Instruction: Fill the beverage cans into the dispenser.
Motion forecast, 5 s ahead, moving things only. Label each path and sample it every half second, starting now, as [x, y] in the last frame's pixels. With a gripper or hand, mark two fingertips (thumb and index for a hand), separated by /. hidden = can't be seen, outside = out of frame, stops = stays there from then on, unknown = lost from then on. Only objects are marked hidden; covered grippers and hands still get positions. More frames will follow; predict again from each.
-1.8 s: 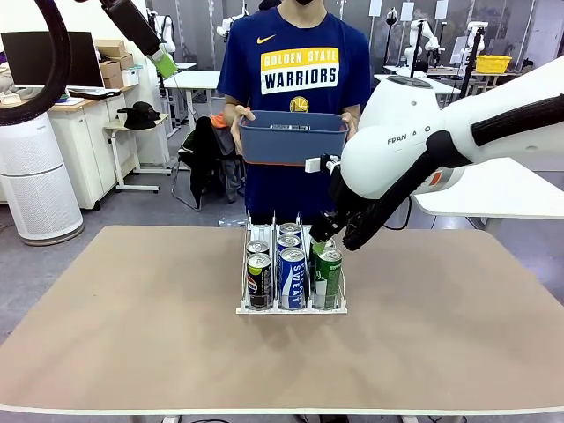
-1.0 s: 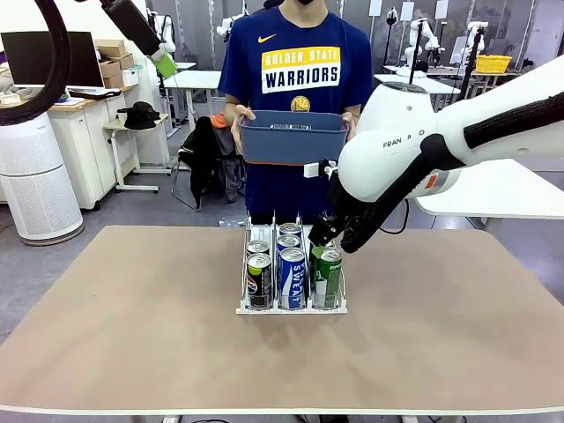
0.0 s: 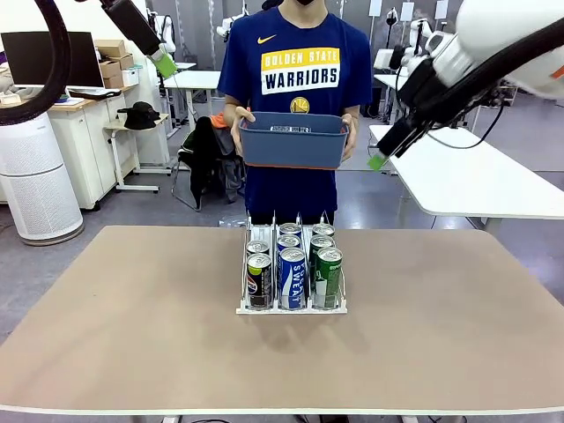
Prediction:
black Pepsi can: [290, 136] [290, 136] [290, 136] [290, 136] hidden hidden [285, 132] [274, 116] [214, 98] [202, 96] [202, 99]
hand on the left: [253, 120]/[241, 150] [253, 119]/[241, 150] [253, 119]/[241, 150] [253, 115]/[242, 142] [261, 102]/[253, 107] [270, 104]/[265, 106] [281, 118]/[278, 126] [272, 109]/[273, 124] [227, 96]/[206, 112] [220, 96]/[195, 113] [222, 98]/[197, 117]
hand on the right: [344, 121]/[346, 149] [341, 122]/[346, 149] [339, 123]/[346, 150] [337, 123]/[344, 149] [336, 123]/[344, 148] [335, 123]/[343, 147] [335, 123]/[342, 146] [333, 127]/[340, 150] [330, 125]/[336, 150] [336, 126]/[342, 151] [343, 127]/[349, 152]
robot's right gripper: [394, 154]/[373, 164] [403, 112]/[382, 120] [403, 97]/[382, 105] [401, 89]/[381, 98] [403, 69]/[382, 78] stops

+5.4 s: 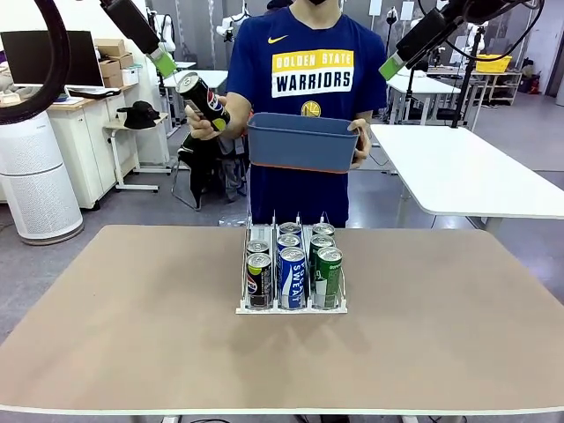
black Pepsi can: [203, 101] [203, 107] [199, 109] [198, 111] stops
hand on the left: [224, 100]/[198, 120] [223, 105]/[197, 124] [220, 107]/[195, 127] [219, 108]/[195, 129] [219, 109]/[195, 130] [219, 108]/[194, 129] stops
robot's left gripper: [170, 73]/[156, 54] [170, 73]/[156, 54] [167, 80]/[152, 57] [178, 90]/[162, 67] [185, 97]/[168, 77] [188, 97]/[172, 77] [188, 100]/[171, 82] [194, 99]/[176, 84] [200, 112]/[183, 98] [200, 115]/[183, 101] [202, 116]/[189, 105]

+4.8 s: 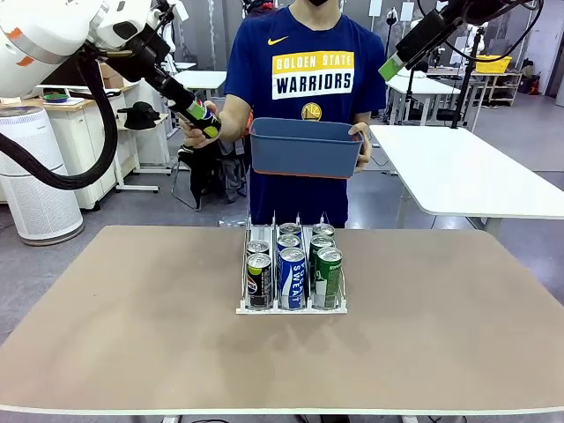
black Pepsi can: [196, 113] [196, 115] [195, 117] [195, 119] [195, 119] [195, 119] [195, 119] [195, 120] [196, 120] [204, 136] [220, 161]
blue-gray plastic bin: [306, 147] [303, 146] [302, 145] [302, 146] [301, 146] [301, 146] [295, 146] [282, 146] [278, 146] [291, 145] [298, 144]
hand on the left: [215, 108]/[191, 129] [214, 109]/[190, 131] [213, 111]/[189, 134] [212, 113]/[189, 136] [212, 113]/[189, 136] [212, 113]/[189, 136] [204, 108]/[175, 138] [198, 105]/[168, 143] [192, 113]/[166, 146] [238, 121]/[226, 158] [254, 123]/[245, 160]
hand on the right: [350, 133]/[359, 158] [348, 131]/[357, 156] [347, 130]/[355, 155] [347, 131]/[356, 156] [347, 131]/[355, 156] [346, 131]/[354, 156] [341, 130]/[348, 155] [327, 131]/[335, 156] [323, 131]/[331, 156] [337, 128]/[345, 152] [343, 128]/[350, 152]
robot's left gripper: [199, 114]/[194, 110] [195, 112]/[194, 112] [199, 117]/[187, 109] [199, 119]/[188, 111] [199, 119]/[188, 111] [199, 119]/[188, 111] [199, 120]/[188, 111] [199, 120]/[188, 111] [199, 120]/[188, 111] [209, 132]/[196, 126] [232, 168]/[220, 159]

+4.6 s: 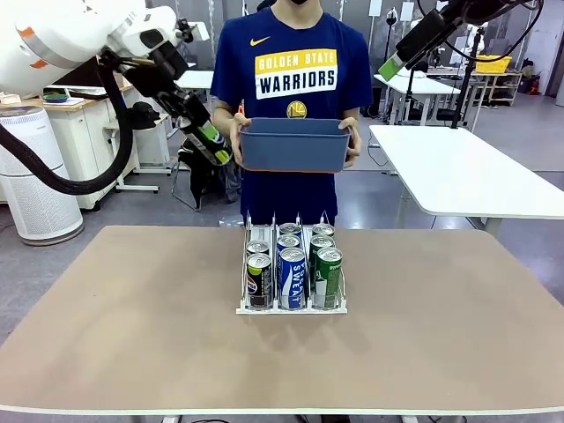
black Pepsi can: [206, 140] [223, 167] [236, 188] [240, 195] [258, 223] [260, 256] [258, 282] [258, 281] [256, 278] [252, 275] [251, 275]
hand on the left: [249, 123]/[241, 161] [255, 123]/[246, 160] [260, 123]/[250, 160] stops
hand on the right: [340, 127]/[348, 152] [343, 128]/[351, 152] [345, 128]/[353, 152] [347, 126]/[355, 151] [349, 124]/[356, 150] [349, 123]/[356, 149] stops
robot's left gripper: [213, 137]/[200, 131] [236, 175]/[225, 166] [244, 188]/[235, 178] [247, 195]/[238, 185] [269, 222]/[257, 208] [285, 273]/[274, 254] [266, 286]/[254, 268] [271, 290]/[259, 271] [267, 282]/[255, 265] [262, 286]/[249, 270] [261, 279]/[246, 264]

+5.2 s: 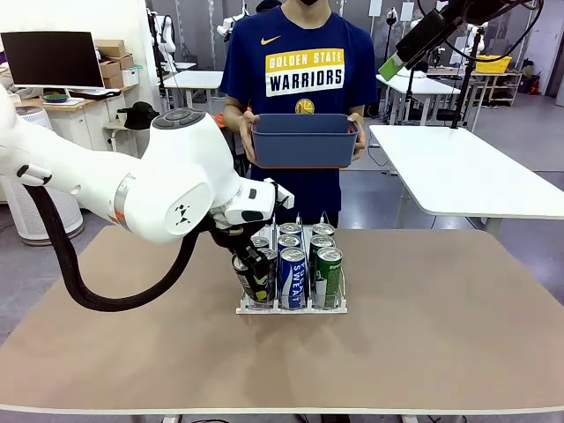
robot's left gripper: [262, 281]/[248, 265] [267, 278]/[253, 264] [265, 278]/[251, 264] [267, 284]/[254, 270] [267, 285]/[255, 272] [267, 286]/[254, 273] [270, 286]/[249, 265] [271, 268]/[248, 247] [272, 269]/[249, 248] [273, 268]/[250, 247] [245, 223]/[230, 203]

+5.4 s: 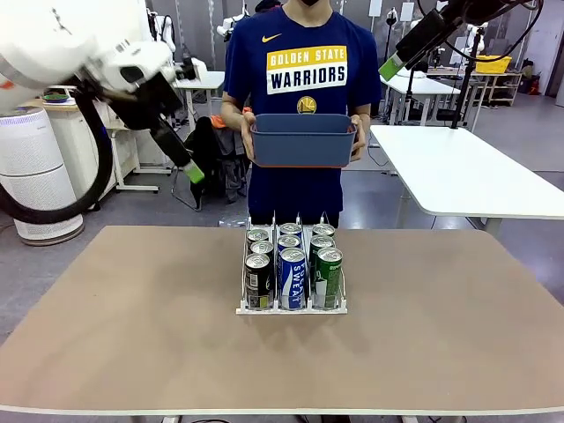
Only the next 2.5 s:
robot's left gripper: [199, 179]/[190, 163] [186, 123]/[177, 106] [192, 111]/[183, 93] stops

